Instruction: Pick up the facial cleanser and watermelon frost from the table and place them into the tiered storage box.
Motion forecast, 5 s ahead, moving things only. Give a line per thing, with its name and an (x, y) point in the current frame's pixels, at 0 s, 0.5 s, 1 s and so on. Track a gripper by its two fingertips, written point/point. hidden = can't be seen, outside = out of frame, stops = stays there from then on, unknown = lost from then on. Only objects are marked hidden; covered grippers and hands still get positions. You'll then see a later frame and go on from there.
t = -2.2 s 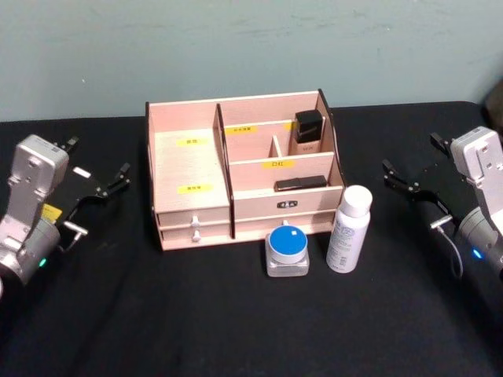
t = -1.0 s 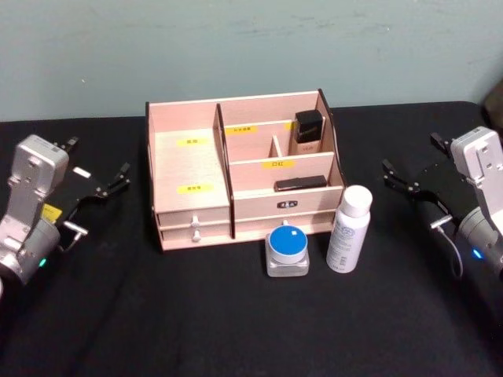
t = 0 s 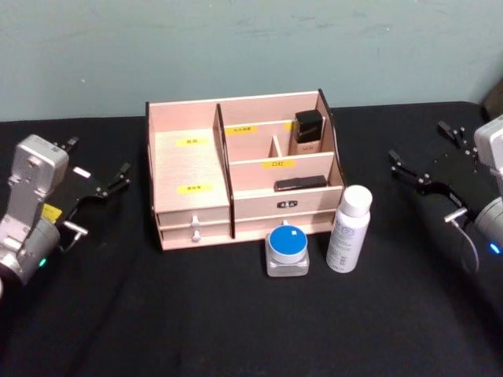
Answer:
robot's right gripper: (394, 154)/(441, 127) (400, 149)/(449, 115) (379, 192)/(422, 155) (362, 232)/(400, 198) (351, 248)/(386, 215) (335, 238)/(370, 205) (323, 236)/(357, 204) (323, 237)/(356, 204) (328, 230)/(350, 209) (329, 229)/(350, 209) (335, 224)/(355, 204)

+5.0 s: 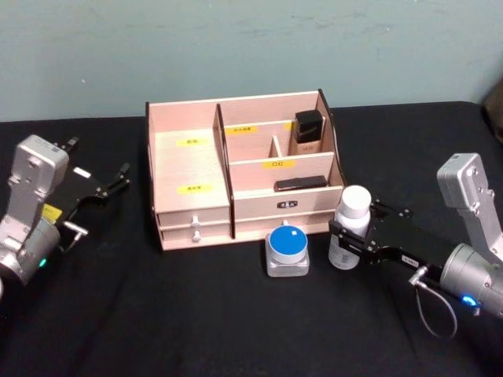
white bottle: (350, 228) (353, 209) (327, 169) (284, 144) (255, 127) (255, 120) (255, 113) (255, 115) (255, 121) (256, 131) (256, 139)
robot's right gripper: (335, 224)/(355, 204) (336, 205)/(358, 183) (308, 165)/(330, 141) (263, 141)/(285, 118) (234, 123)/(256, 101) (237, 112)/(260, 92) (238, 108)/(260, 89) (237, 109)/(259, 90) (239, 117)/(260, 98) (240, 127)/(261, 110) (241, 135)/(261, 118)

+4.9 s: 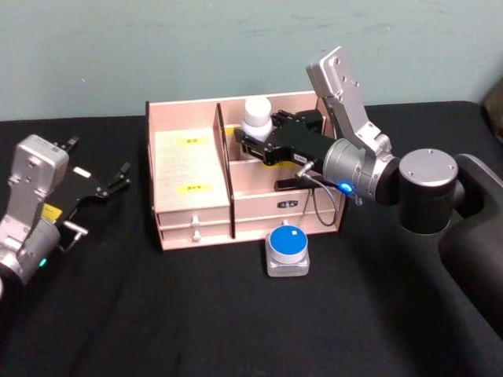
robot's right gripper: (241, 134)/(262, 117) (241, 135)/(262, 118) (235, 141)/(269, 113) (254, 131)/(289, 98) (280, 169)/(315, 131) (302, 231)/(334, 192) (298, 264)/(328, 226) (290, 266)/(319, 229) (283, 266)/(313, 228) (279, 266)/(308, 228) (276, 266)/(304, 229)

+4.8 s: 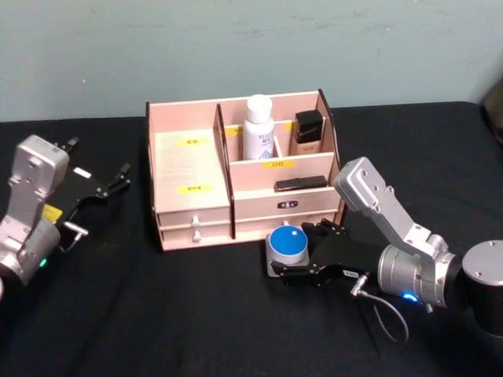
clear jar with blue lid: (287, 251) (287, 251) (286, 252) (283, 254) (280, 252) (265, 236) (235, 207) (208, 188) (193, 174) (193, 165) (189, 166)
robot's right gripper: (277, 266)/(306, 228) (275, 266)/(303, 228) (276, 264)/(302, 230) (279, 260)/(299, 234) (277, 258)/(297, 232) (264, 242)/(284, 213) (231, 214)/(251, 182) (200, 195)/(220, 163) (188, 178)/(209, 150) (188, 167)/(209, 141) (184, 168)/(205, 142)

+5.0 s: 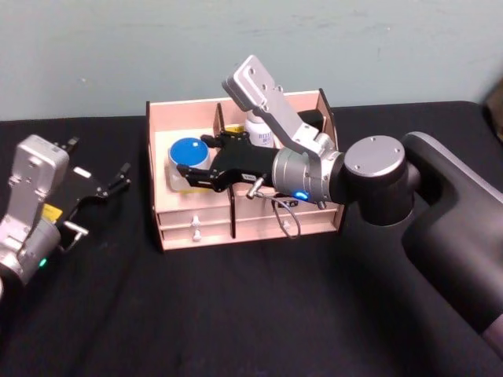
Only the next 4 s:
robot's right gripper: (184, 168)/(205, 142) (185, 171)/(207, 144) (184, 171)/(214, 135) (196, 147)/(229, 107) (266, 110)/(305, 74) (373, 72)/(422, 49) (386, 100)/(433, 81) (385, 110)/(431, 91) (384, 109)/(430, 90)

